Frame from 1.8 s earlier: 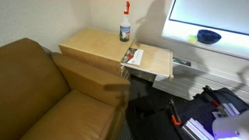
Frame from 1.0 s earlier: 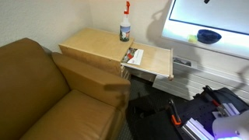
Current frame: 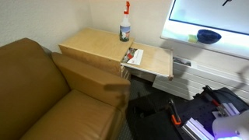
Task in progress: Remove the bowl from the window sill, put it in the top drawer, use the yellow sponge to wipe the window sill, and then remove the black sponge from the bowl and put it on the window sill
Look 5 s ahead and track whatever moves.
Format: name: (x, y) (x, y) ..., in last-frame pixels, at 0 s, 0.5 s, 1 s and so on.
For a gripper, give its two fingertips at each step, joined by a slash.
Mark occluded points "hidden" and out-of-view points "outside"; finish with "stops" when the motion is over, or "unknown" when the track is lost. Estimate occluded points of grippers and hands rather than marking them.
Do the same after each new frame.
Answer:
gripper: (223, 4)/outside (243, 4)/outside (241, 7)/(227, 2) (241, 16)/(227, 12) (240, 28)/(226, 25) (233, 34)/(219, 32) (230, 37)/(217, 35) (229, 38)/(216, 36) (227, 43)/(215, 41) (222, 44)/(216, 42) (219, 43)/(217, 42)

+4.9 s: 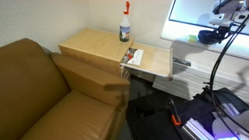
dark blue bowl: (209, 37) (211, 32) (212, 27) (213, 25) (209, 31) (202, 43) (191, 50) (184, 54) (180, 57) (148, 54) (137, 45)
black sponge: (212, 37) (214, 31) (216, 26) (218, 25) (216, 30) (209, 41) (197, 49) (190, 54) (187, 57) (156, 55) (145, 46)
gripper: (220, 43)/(217, 43) (218, 39)/(217, 38) (226, 29)/(225, 29) (227, 28)/(226, 28) (225, 32)/(224, 31) (216, 42)/(215, 42) (201, 47)/(200, 48) (193, 51)/(192, 51) (189, 55)/(188, 55) (151, 51)/(150, 51) (148, 46)/(147, 46)

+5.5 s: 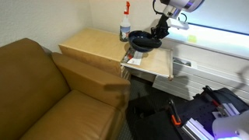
dark blue bowl: (142, 41) (140, 48) (138, 54) (135, 46) (137, 47) (138, 52) (139, 61) (141, 56) (147, 42) (150, 49) (148, 56)
black sponge: (147, 43) (146, 49) (144, 54) (141, 48) (142, 49) (143, 54) (144, 63) (146, 58) (151, 46) (154, 51) (152, 58)
gripper: (154, 43)/(153, 43) (155, 48)/(154, 48) (150, 54)/(149, 54) (147, 45)/(146, 45) (149, 48)/(148, 48) (148, 49)/(148, 49) (150, 60)/(149, 60) (147, 57)/(146, 57) (159, 42)/(158, 42) (161, 50)/(160, 50) (161, 56)/(160, 56)

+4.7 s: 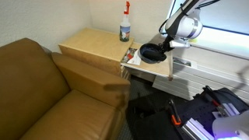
dark blue bowl: (150, 53) (148, 57) (146, 61) (147, 60) stops
black sponge: (154, 56) (152, 59) stops
gripper: (161, 54)/(161, 54) (160, 60)/(159, 59) (158, 63)/(157, 63) (160, 63)/(159, 63) (162, 62)/(158, 61) (162, 56)/(154, 52) (180, 37)/(169, 33) (183, 18)/(171, 14) (209, 3)/outside (223, 12)/(211, 8) (210, 22)/(198, 20)

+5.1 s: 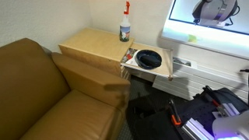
gripper: (208, 27)/(196, 25) (207, 35)/(195, 35) (199, 39)/(188, 38) (198, 40)/(187, 39) (198, 39)/(187, 38) (200, 36)/(189, 33) (202, 39)/(191, 37) (201, 39)/(190, 37) (198, 38)/(190, 37) (195, 38)/(192, 37) (199, 38)/(192, 37)

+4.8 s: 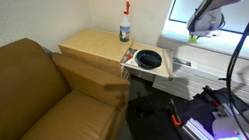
yellow sponge: (192, 39) (191, 39) (191, 39) (192, 39) (192, 39) (187, 39) (181, 39) stops
gripper: (197, 38)/(192, 37) (201, 39)/(191, 38) (202, 39)/(191, 38) (197, 39)/(191, 38) (194, 39)/(194, 39) (190, 39)/(190, 39) (179, 38)/(179, 38) (195, 39)/(193, 39) (200, 40)/(196, 39) (199, 34)/(190, 30) (196, 35)/(186, 31)

